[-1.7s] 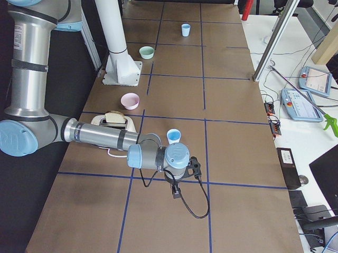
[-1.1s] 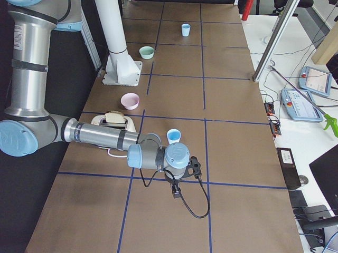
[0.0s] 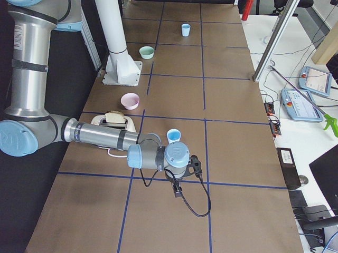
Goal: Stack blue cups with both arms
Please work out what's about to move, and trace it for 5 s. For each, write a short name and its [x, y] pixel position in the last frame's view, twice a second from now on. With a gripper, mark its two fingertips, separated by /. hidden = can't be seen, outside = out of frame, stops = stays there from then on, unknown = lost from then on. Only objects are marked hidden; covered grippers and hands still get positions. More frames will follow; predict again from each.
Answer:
light blue cup: [186, 30] [186, 30] [186, 30] [184, 33] [186, 39] [185, 49] [183, 62] [181, 71] stops
robot's left gripper: [193, 4]/[190, 7] [187, 19]/[186, 24] [184, 24]/[184, 29] [184, 28]/[184, 29] [187, 33]/[187, 33] [187, 49]/[187, 49] [185, 64]/[185, 64] [183, 66]/[183, 69] [185, 49]/[184, 54] [192, 23]/[188, 28] outside/[194, 2]
robot's right gripper: [171, 172]/[176, 191] [171, 172]/[176, 191] [171, 172]/[176, 191] [171, 172]/[176, 191] [171, 172]/[176, 191] [171, 172]/[176, 191] [171, 172]/[176, 190] [171, 172]/[176, 190] [174, 170]/[179, 189] [174, 170]/[180, 188] [178, 165]/[184, 183]

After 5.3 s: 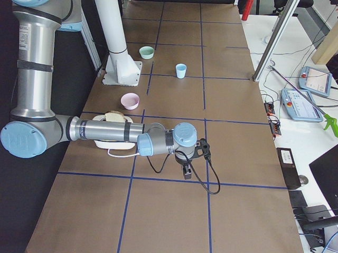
light blue cup: hidden [174, 138] [174, 138] [174, 138] [174, 138] [177, 127] [183, 108] [187, 74] [187, 63] [185, 60] [183, 60]
robot's right gripper: [181, 158]/[186, 175] [184, 141]/[186, 156] [179, 137]/[180, 152] [174, 137]/[176, 151] [172, 139]/[174, 151] [173, 142]/[174, 143] [183, 116]/[183, 117] [186, 78]/[186, 78] [185, 61]/[185, 62] [183, 63]/[183, 64] [181, 63]/[181, 63]

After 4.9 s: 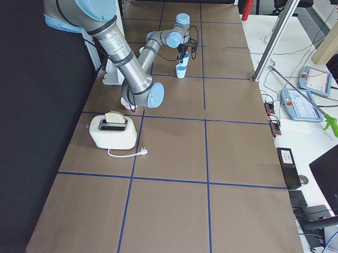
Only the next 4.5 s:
light blue cup: [184, 59] [183, 64] [181, 68] hidden [181, 69] stops
robot's right gripper: [181, 62]/[181, 63] [180, 65]/[180, 65] [181, 62]/[178, 68] [188, 71]/[187, 81] [194, 114]/[198, 127] [174, 153]/[177, 171] [163, 161]/[165, 180] stops

